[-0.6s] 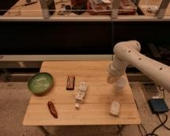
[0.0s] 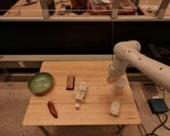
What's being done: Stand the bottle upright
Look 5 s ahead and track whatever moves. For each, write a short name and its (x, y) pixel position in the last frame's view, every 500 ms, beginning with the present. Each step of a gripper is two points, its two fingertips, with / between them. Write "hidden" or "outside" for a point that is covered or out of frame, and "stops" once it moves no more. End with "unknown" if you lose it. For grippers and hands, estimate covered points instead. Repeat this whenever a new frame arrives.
robot's right gripper: (111, 83)/(106, 81) (111, 83)/(106, 81) (112, 83)/(105, 81) (113, 82)/(103, 80) (108, 81)/(98, 78) (106, 81)/(96, 78) (99, 80)/(89, 77) (101, 82)/(91, 79) (101, 84)/(92, 81) (100, 87)/(91, 84) (99, 88)/(89, 85)

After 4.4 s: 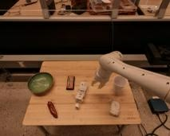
clear plastic bottle with white cap: (81, 94) (81, 94) (80, 95) (80, 95) (79, 95) (78, 95) (78, 95) (77, 95) (77, 95) stops
robot's right gripper: (99, 87)/(90, 84) (100, 88)/(90, 85) (97, 89)/(88, 86) (96, 90)/(87, 88) (94, 91)/(85, 89) (93, 93)/(84, 91) (92, 94)/(83, 92) (93, 93)/(84, 92) (90, 93)/(81, 92) (89, 94)/(80, 94) (89, 95)/(80, 94)

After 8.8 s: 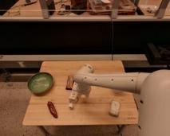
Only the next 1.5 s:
robot's right gripper: (86, 97)/(77, 96) (86, 98)/(77, 97) (87, 98)/(78, 97) (91, 98)/(75, 96)

